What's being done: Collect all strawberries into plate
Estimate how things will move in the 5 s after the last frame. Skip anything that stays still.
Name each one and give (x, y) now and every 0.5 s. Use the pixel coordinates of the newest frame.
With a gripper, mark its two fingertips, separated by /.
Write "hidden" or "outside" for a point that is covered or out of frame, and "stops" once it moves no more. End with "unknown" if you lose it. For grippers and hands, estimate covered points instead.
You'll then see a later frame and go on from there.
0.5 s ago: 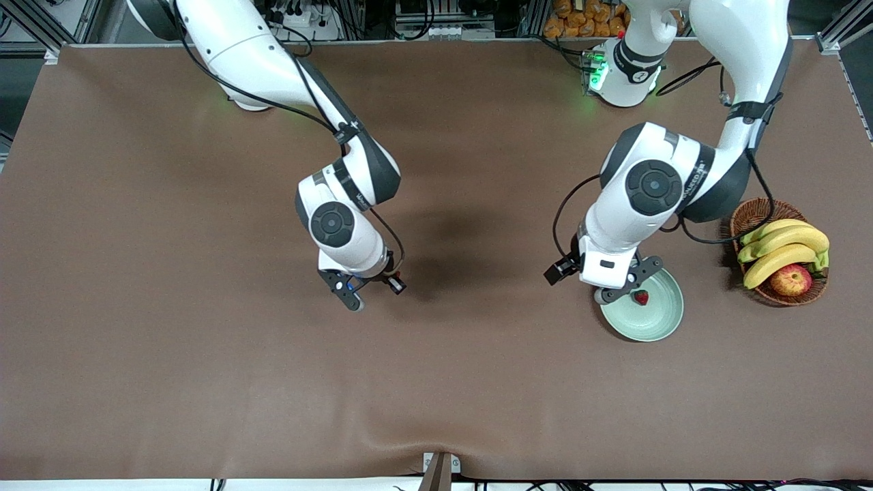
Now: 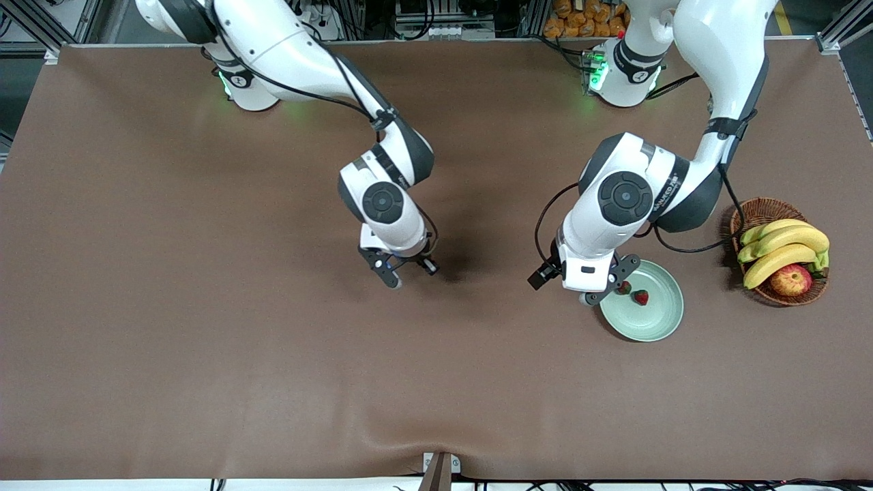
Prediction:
robot's left gripper: (538, 282)/(568, 255) (534, 282)/(563, 254) (523, 281)/(550, 252) (494, 279)/(520, 251) (441, 277)/(465, 251) (423, 278)/(440, 249) (423, 276)/(434, 245) (424, 275)/(434, 244) (427, 276)/(436, 245) (427, 274)/(435, 247) (430, 268)/(433, 255)
robot's right gripper: (420, 256)/(428, 265) (427, 254)/(436, 263) (419, 248)/(441, 274) (377, 269)/(401, 298) (315, 283)/(342, 312) (242, 283)/(273, 311) (191, 284)/(222, 309) (146, 271)/(183, 290) (114, 229)/(164, 237) (94, 200)/(147, 204) (87, 196)/(140, 201)

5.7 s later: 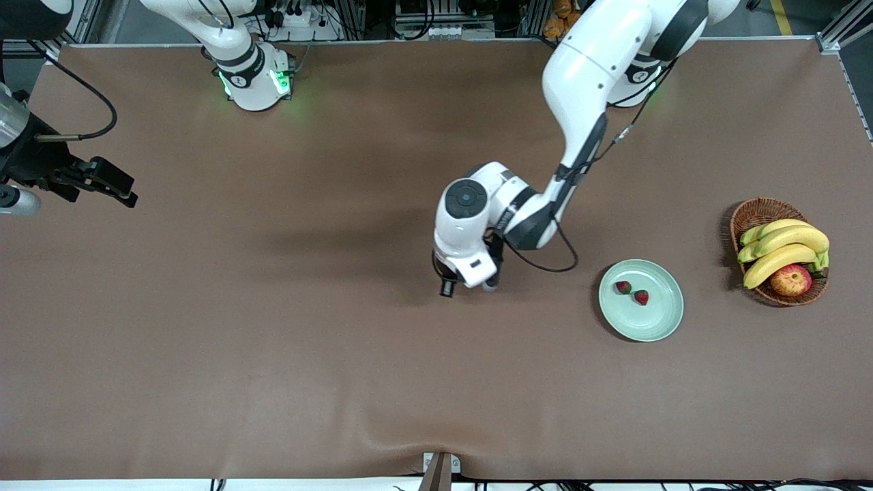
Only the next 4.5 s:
robot's left gripper: (445, 288)/(447, 276) (534, 325)/(534, 311) (613, 324)/(613, 311) (657, 329)/(658, 316) (658, 336)/(660, 308) (684, 309)/(704, 276) (693, 233)/(737, 216) (708, 181)/(764, 182) (727, 159)/(787, 165) (721, 161)/(780, 168)

